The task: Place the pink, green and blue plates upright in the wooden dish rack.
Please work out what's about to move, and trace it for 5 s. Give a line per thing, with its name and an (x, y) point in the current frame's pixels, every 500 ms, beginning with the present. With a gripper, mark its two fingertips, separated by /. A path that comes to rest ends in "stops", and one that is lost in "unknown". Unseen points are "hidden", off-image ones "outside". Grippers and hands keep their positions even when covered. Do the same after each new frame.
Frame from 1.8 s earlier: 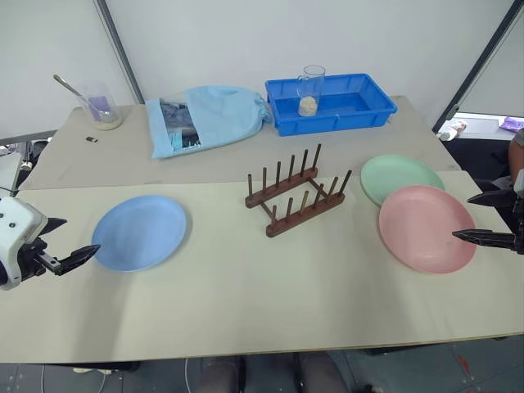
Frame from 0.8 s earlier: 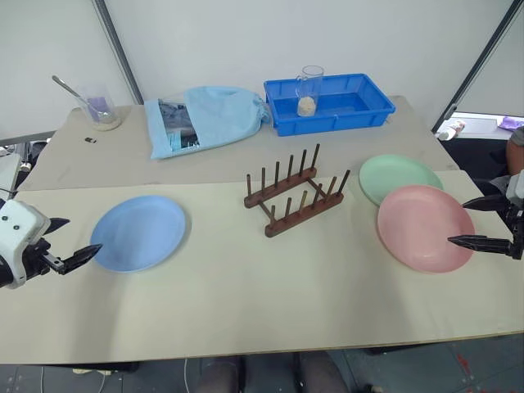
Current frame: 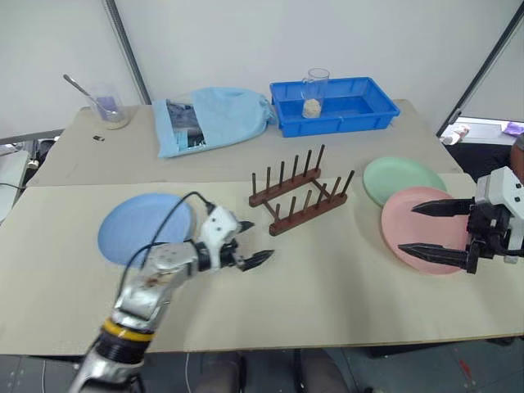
wooden dish rack: (300, 194) (302, 194) (303, 203) (311, 217) (323, 230) (325, 230) (323, 229) (321, 215) (320, 205) (320, 200) (322, 198)
left gripper: (255, 224)/(274, 251) (269, 219)/(290, 240) (269, 229)/(281, 244) (273, 238)/(278, 252) (277, 240)/(279, 264) (266, 258)/(266, 276) (279, 253)/(285, 263) (282, 233)/(289, 242) (284, 224)/(289, 234) (284, 219)/(289, 229) (262, 219)/(269, 237)
right gripper: (412, 210)/(398, 246) (408, 211)/(391, 248) (408, 225)/(393, 263) (408, 242)/(394, 281) (407, 254)/(395, 296) (395, 257)/(385, 287) (376, 259)/(368, 268) (364, 242)/(357, 247) (360, 225)/(352, 230) (358, 216)/(351, 220) (371, 211)/(364, 225)

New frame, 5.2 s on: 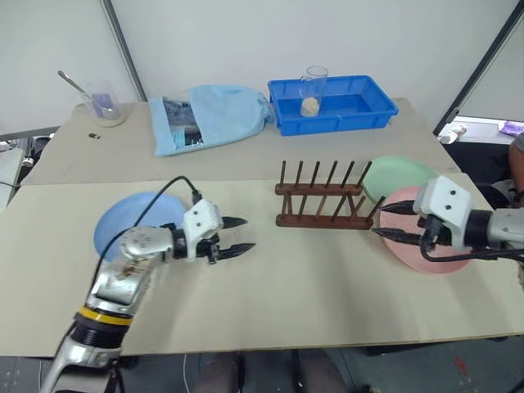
pink plate: (428, 229) (425, 228) (425, 227) (419, 181) (407, 123) (390, 136) (383, 160) (382, 171) (366, 169) stops
blue plate: (141, 228) (138, 230) (137, 231) (138, 231) (140, 232) (138, 232) (138, 233) (140, 233) (129, 235) stops
left gripper: (248, 221)/(255, 244) (268, 217)/(269, 257) (282, 216)/(279, 266) (281, 208)/(279, 257) (279, 198)/(281, 245) (282, 194)/(283, 241) (285, 192)/(287, 240) (282, 197)/(285, 245) (295, 215)/(293, 268) (298, 209)/(298, 263) (293, 204)/(296, 256)
right gripper: (380, 208)/(372, 229) (394, 230)/(387, 245) (401, 243)/(396, 252) (405, 192)/(401, 197) (409, 129)/(405, 130) (402, 131)/(398, 131) (400, 132)/(396, 133) (440, 136)/(432, 139) (422, 196)/(404, 222) (407, 201)/(393, 217) (406, 197)/(399, 205)

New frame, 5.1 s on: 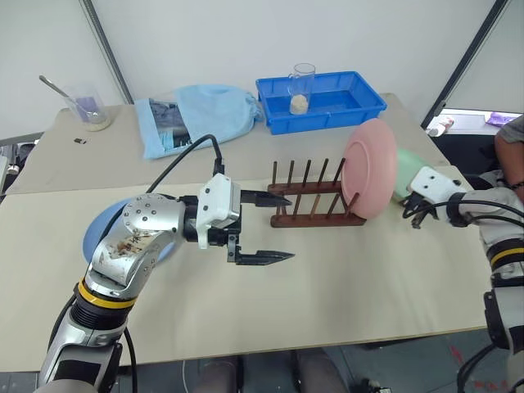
pink plate: (369, 169) (362, 167) (381, 170) (375, 168) (375, 168) (375, 168) (373, 168) (377, 169) (376, 168) (374, 167) (371, 164)
green plate: (399, 178) (436, 23) (338, 104) (340, 130) (337, 152) (335, 169) (333, 168) (337, 169) (336, 169) (334, 167) (331, 165)
blue plate: (131, 234) (129, 238) (138, 233) (133, 234) (134, 234) (134, 234) (133, 234) (136, 231) (156, 212) (190, 157) (220, 132)
left gripper: (292, 203)/(295, 255) (262, 179)/(274, 225) (248, 182)/(259, 226) (255, 188)/(262, 233) (257, 183)/(267, 228) (243, 172)/(258, 214) (169, 167)/(196, 189) (126, 226)/(127, 238) (124, 230)/(122, 239) (148, 166)/(145, 174) (177, 135)/(174, 144)
right gripper: (407, 196)/(400, 202) (434, 76)/(417, 81) (345, 119)/(339, 120) (346, 143)/(341, 145) (351, 145)/(339, 149) (356, 138)/(337, 152) (347, 121)/(330, 167) (312, 138)/(305, 186) (294, 141)/(291, 189) (266, 142)/(264, 189) (234, 151)/(236, 185)

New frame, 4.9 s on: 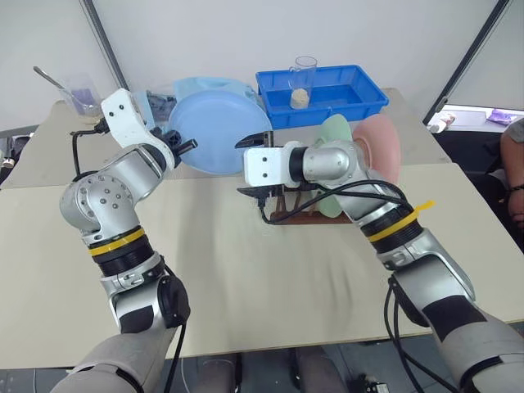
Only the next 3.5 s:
pink plate: (373, 165) (365, 163) (360, 163) (369, 164) (362, 164) stops
green plate: (332, 165) (326, 164) (321, 164) (327, 165) (322, 165) stops
blue plate: (220, 132) (217, 132) (213, 114) (224, 88) (275, 108) (282, 136) (282, 146) (282, 165)
left gripper: (178, 134)/(174, 143) (165, 133)/(164, 141) (134, 128)/(142, 137) (174, 162)/(195, 196) (203, 172)/(217, 211) (216, 181)/(226, 223) stops
right gripper: (234, 147)/(237, 189) (233, 162)/(234, 170) (230, 147)/(227, 155) (249, 118)/(233, 126) (279, 124)/(274, 126) (282, 143)/(277, 145) (285, 145)/(274, 146) (300, 137)/(266, 140)

